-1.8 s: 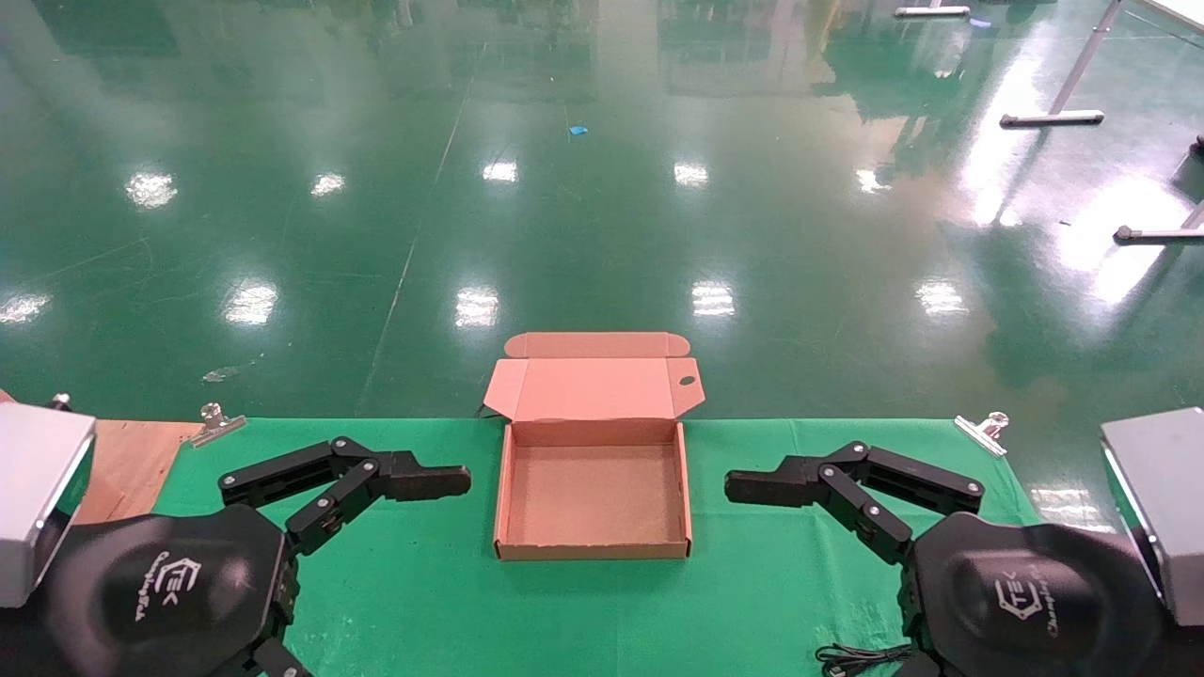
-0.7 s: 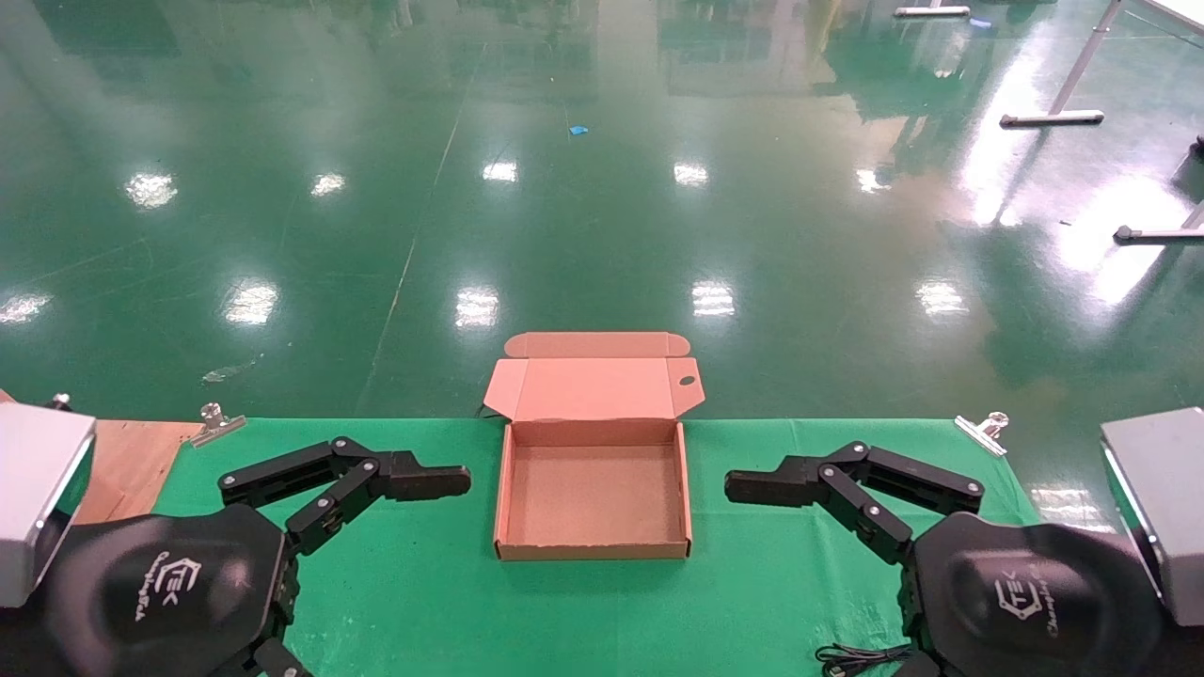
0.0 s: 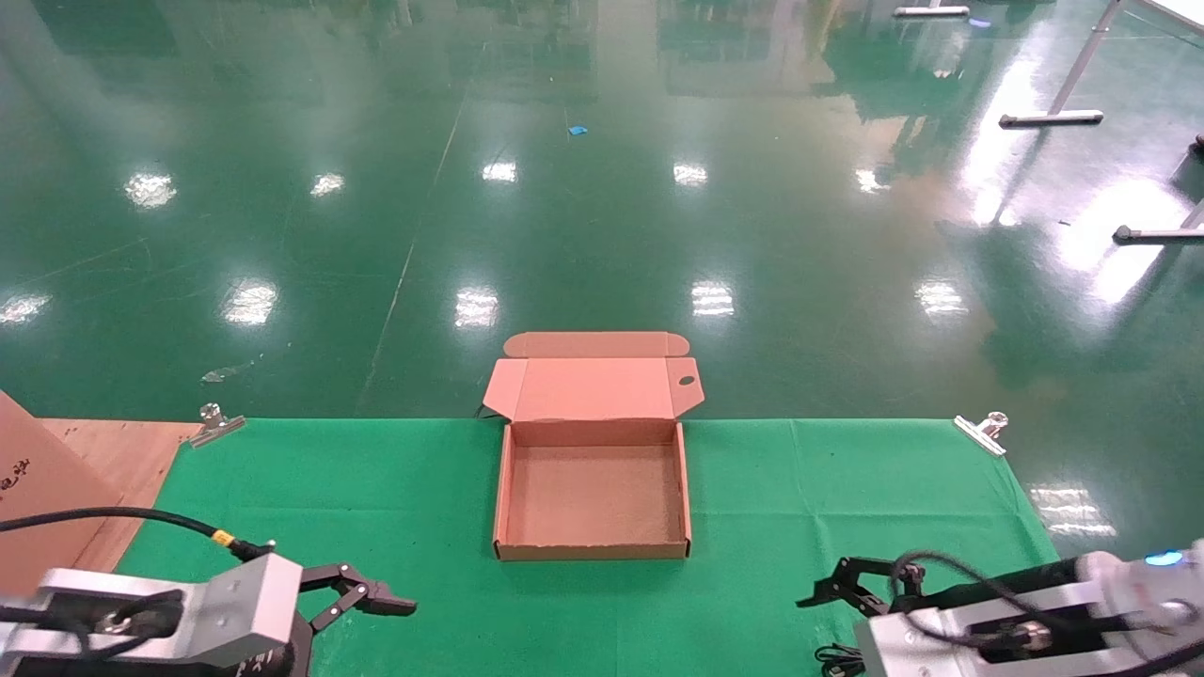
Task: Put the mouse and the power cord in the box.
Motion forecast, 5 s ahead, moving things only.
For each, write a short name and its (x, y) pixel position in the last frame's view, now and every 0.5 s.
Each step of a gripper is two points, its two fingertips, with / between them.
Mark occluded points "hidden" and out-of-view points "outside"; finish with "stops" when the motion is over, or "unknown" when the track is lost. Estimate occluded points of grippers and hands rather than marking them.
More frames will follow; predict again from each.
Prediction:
black wired mouse: hidden (1025, 647) (1025, 647) (1025, 647) (1025, 647) (1025, 647) (1025, 647) (1021, 647) (966, 616) (828, 517) (744, 445)
bundled black power cord: hidden hidden hidden hidden hidden hidden hidden hidden hidden (367, 557) (469, 427)
robot's left gripper: outside/(404, 633) outside/(353, 673) outside outside outside outside outside outside outside (337, 554)/(346, 533) (443, 430)/(450, 410)
robot's right gripper: outside/(816, 635) outside/(852, 605) outside/(857, 613) outside/(867, 618) outside/(856, 621) outside/(859, 628) outside/(868, 644) (885, 672)/(879, 660) (870, 614)/(867, 608) (788, 483)/(785, 477) (702, 395)/(700, 389)

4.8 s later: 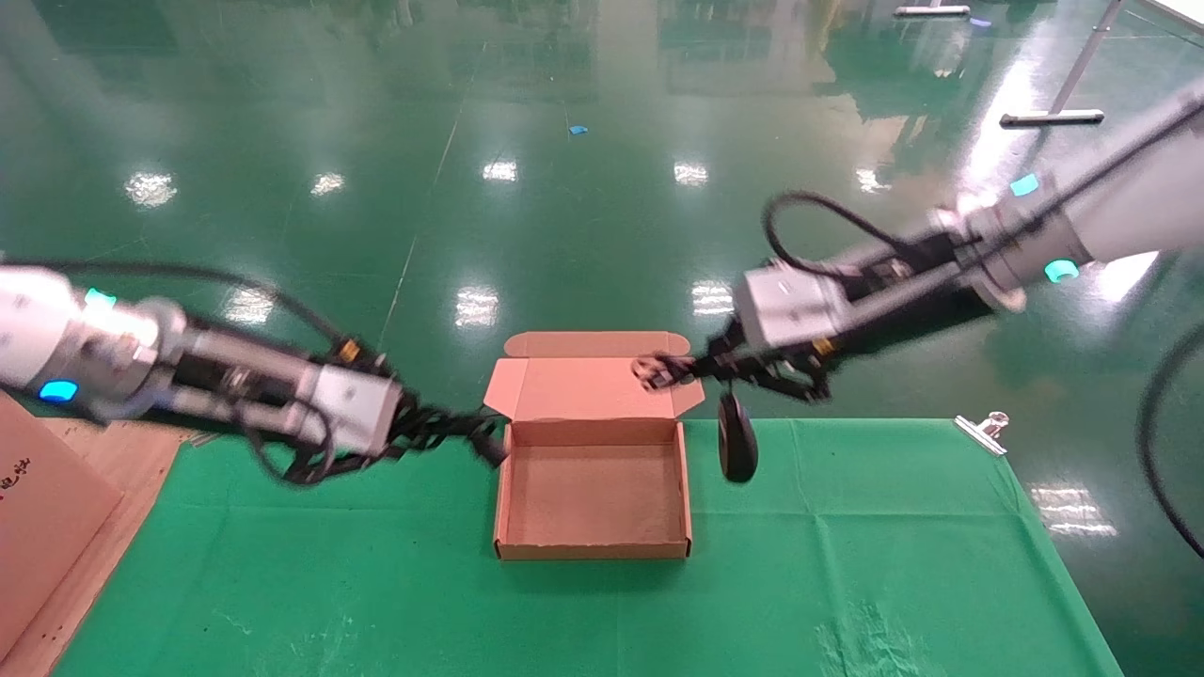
black wired mouse: (737, 438) (755, 456) (772, 473) (791, 489) (813, 502) (808, 500) (765, 477) (701, 488) (632, 507) (563, 527) (567, 522)
bundled black power cord: (438, 431) (514, 421) (590, 410) (632, 416) (623, 444) (619, 468) (625, 485) stops
robot's left gripper: (407, 458)/(414, 438) (480, 416)/(487, 396) (562, 373)/(566, 356) (608, 446)/(611, 430) (603, 474)/(605, 458) (604, 470)/(606, 451) (577, 416)/(573, 378) (445, 399)/(423, 335) (356, 443)/(324, 368) (347, 459)/(318, 385) (347, 460)/(318, 387)
robot's right gripper: (722, 411)/(720, 405) (699, 397)/(697, 391) (737, 405)/(735, 399) (800, 452)/(798, 446) (828, 479)/(827, 473) (814, 481)/(813, 475) (762, 448)/(760, 442) (627, 432)/(625, 427) (546, 452)/(545, 447) (579, 486)/(578, 481) (605, 500)/(604, 493)

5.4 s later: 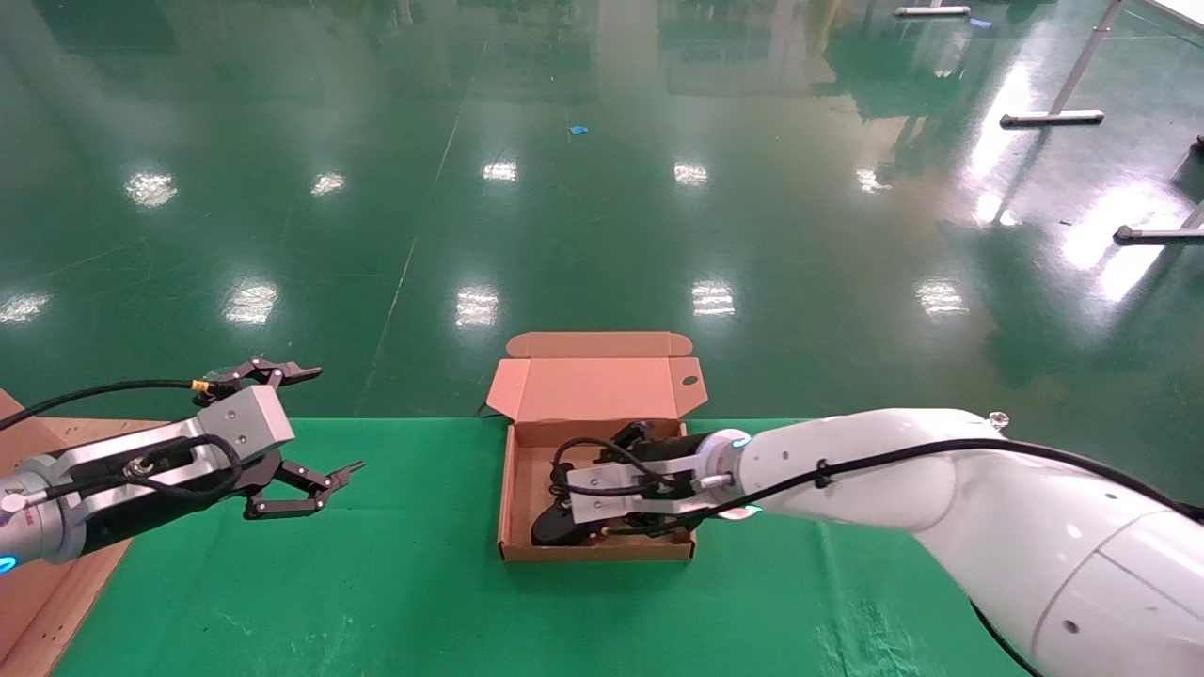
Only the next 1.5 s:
robot's left gripper: (361, 464)/(331, 390) (413, 483)/(383, 404) (457, 511)/(428, 420) (474, 566)/(455, 447)
robot's right gripper: (601, 516)/(599, 498) (582, 578)/(588, 526) (580, 600)/(601, 517) (626, 611)/(649, 502)

